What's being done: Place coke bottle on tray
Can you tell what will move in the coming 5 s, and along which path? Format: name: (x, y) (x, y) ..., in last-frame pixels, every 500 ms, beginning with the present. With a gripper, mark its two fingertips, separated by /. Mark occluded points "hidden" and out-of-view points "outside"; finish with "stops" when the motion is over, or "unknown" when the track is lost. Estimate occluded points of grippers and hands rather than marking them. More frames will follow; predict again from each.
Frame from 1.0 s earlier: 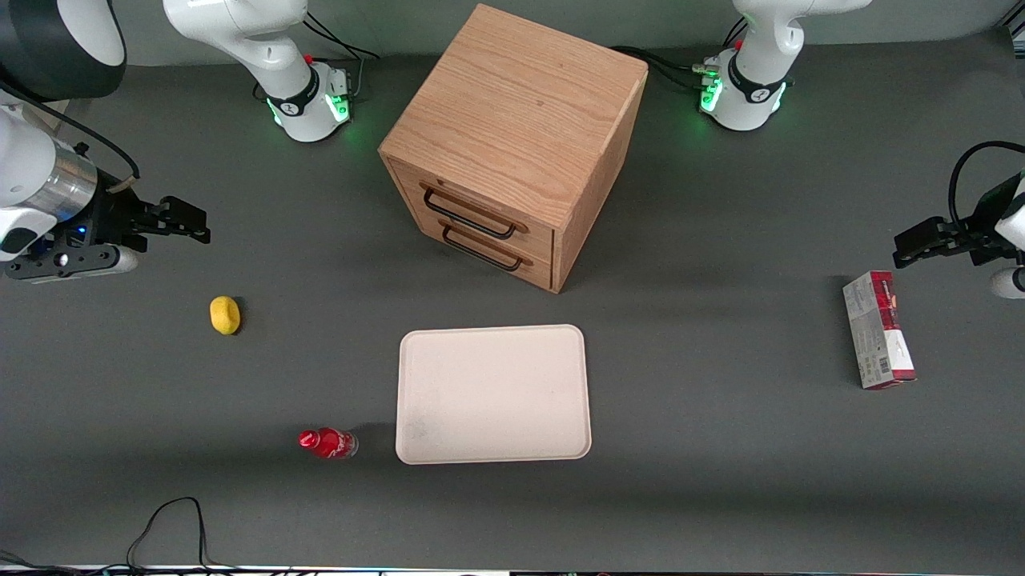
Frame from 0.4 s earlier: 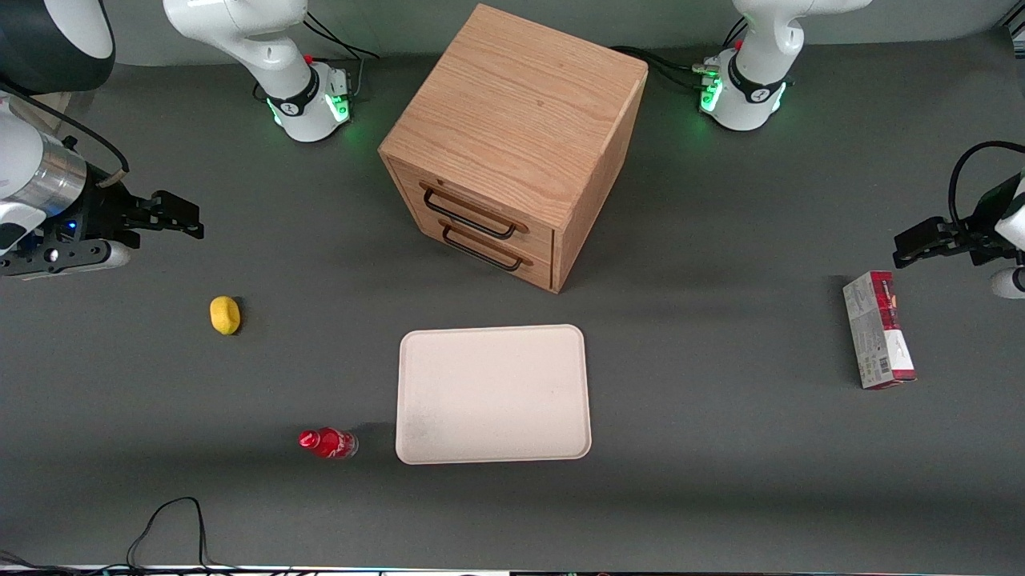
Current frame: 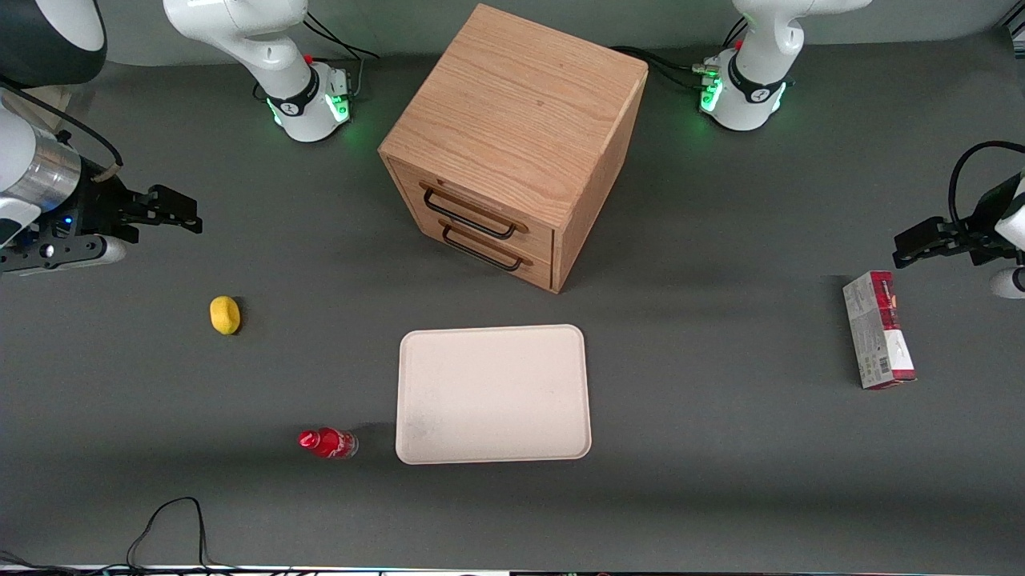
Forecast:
red coke bottle: (330, 443) (330, 443) (330, 443) (330, 443) (330, 443) (330, 443) (330, 443) (330, 443) (325, 429) (268, 361) (220, 264)
gripper: (141, 237)/(199, 228) (141, 240)/(199, 231) (147, 281)/(206, 271) (238, 376)/(293, 372) (263, 409)/(316, 406) (285, 433)/(333, 430) (285, 437)/(333, 434) (303, 437)/(323, 436) (302, 426)/(318, 425) (233, 357)/(253, 356) (166, 239)/(187, 236)

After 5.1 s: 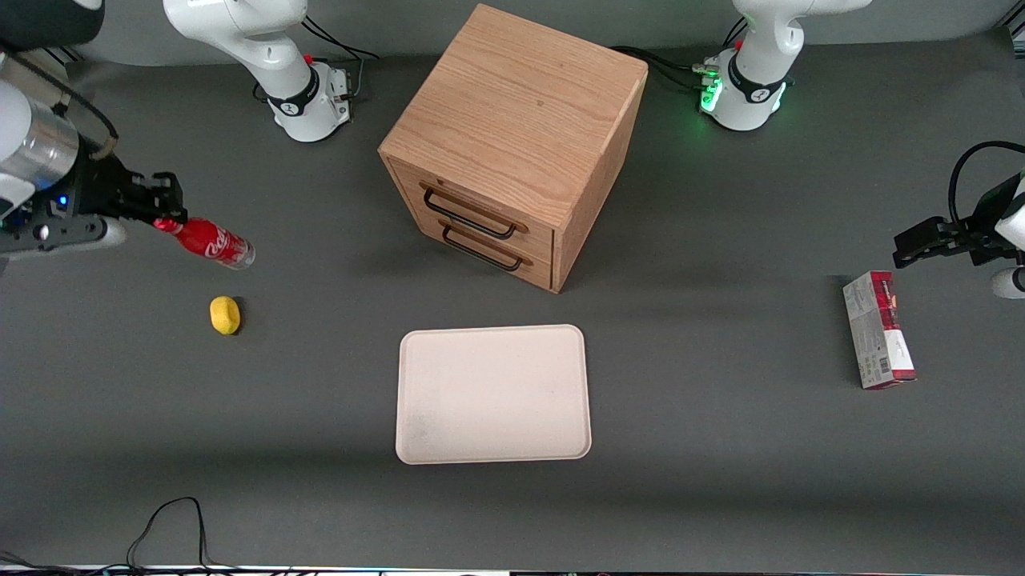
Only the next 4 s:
red coke bottle: (210, 242) (251, 265) (336, 349) (390, 410) (408, 429) stops
gripper: (164, 219)/(185, 216) (191, 235)/(211, 233) (319, 343)/(337, 345) (372, 405)/(388, 410) (385, 414)/(400, 419) (378, 411)/(408, 422) (357, 397)/(405, 412) (252, 328)/(308, 328) (185, 219)/(242, 211)

